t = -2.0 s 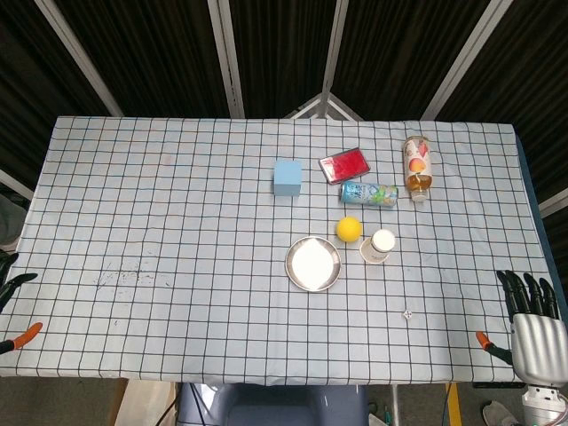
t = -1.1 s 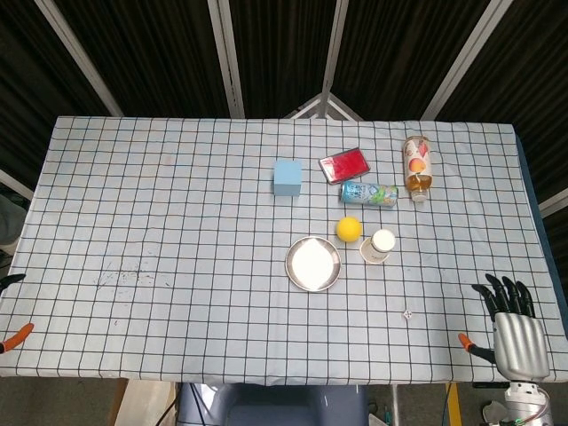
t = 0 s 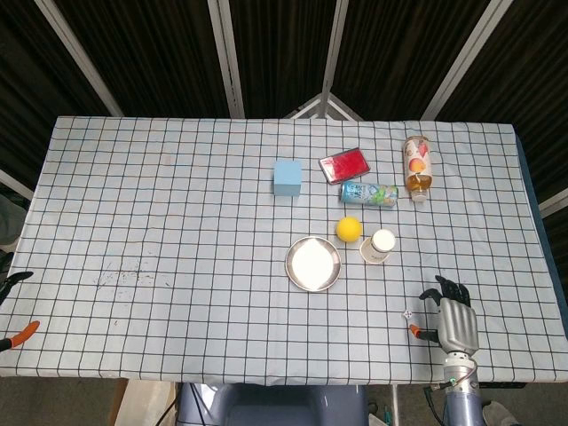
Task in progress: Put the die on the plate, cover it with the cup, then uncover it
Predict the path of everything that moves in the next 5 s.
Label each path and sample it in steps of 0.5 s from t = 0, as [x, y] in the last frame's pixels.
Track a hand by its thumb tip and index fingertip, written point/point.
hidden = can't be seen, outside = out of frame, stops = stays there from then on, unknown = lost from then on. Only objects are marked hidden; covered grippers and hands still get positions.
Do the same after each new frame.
small white die: [407, 314] [407, 314] [407, 314] [408, 311] [407, 311] [408, 311] [410, 296] [352, 274] [310, 264] [309, 264] [319, 264]
right robot hand: [411, 326]/[420, 298] [406, 325]/[415, 302] [406, 320]/[414, 304] [406, 317]/[412, 306] [406, 317]/[410, 307] [406, 316]/[411, 307] [408, 301]/[413, 293] [352, 279]/[353, 268] [311, 269]/[311, 258] [309, 269]/[310, 257] [321, 277]/[314, 240]

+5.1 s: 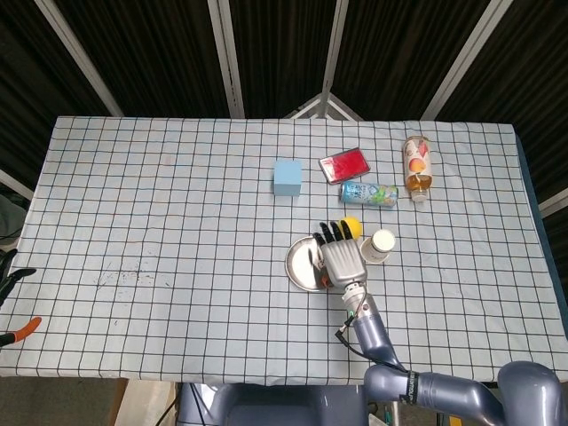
white paper cup: [377, 247] [377, 247] [377, 247] [377, 247] [377, 247] [376, 248] [374, 247] [348, 247] [317, 257] [314, 261] [313, 264]
right robot hand: [324, 279]/[315, 236] [362, 248]/[360, 196] [372, 257]/[368, 216] [375, 257]/[373, 225] [380, 254]/[379, 228] [379, 255]/[378, 229] [377, 254]/[376, 229] [352, 255]/[349, 228] [321, 264]/[317, 238] [319, 268]/[315, 243] [315, 272]/[311, 246]

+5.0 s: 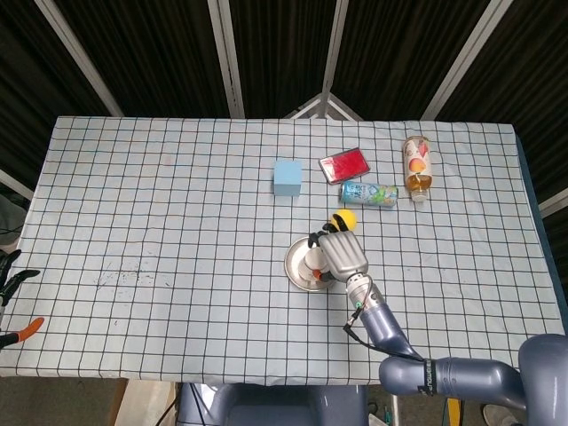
white paper cup: [313, 264] [301, 253] [308, 252] [313, 261] [302, 269] [310, 262] [310, 268] [302, 280] [302, 270] [314, 275] [298, 293]
round metal plate: [311, 264] [311, 264] [311, 260] [310, 260] [307, 270] [311, 268] [310, 274] [305, 283] [303, 280] [310, 278] [303, 290]
right robot hand: [315, 272]/[311, 246] [305, 261]/[302, 236] [312, 261]/[309, 236] [316, 270]/[312, 246] [304, 279]/[298, 254] [313, 270]/[309, 245] [313, 277]/[308, 252] [304, 289]/[297, 265] [304, 279]/[299, 255] [316, 285]/[311, 260] [301, 302]/[294, 277]

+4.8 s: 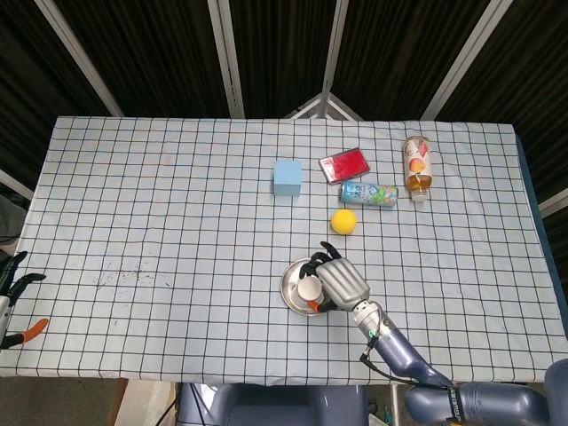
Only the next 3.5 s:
white paper cup: [306, 292] [287, 295] [291, 280] [319, 259] [367, 251] [382, 252] stops
round metal plate: [308, 287] [296, 296] stops
right robot hand: [309, 302]/[302, 277] [290, 303]/[283, 278] [296, 289]/[290, 264] [322, 271]/[319, 244] [368, 260]/[367, 234] [382, 259]/[382, 235] [408, 276]/[412, 229] [423, 287]/[430, 225]

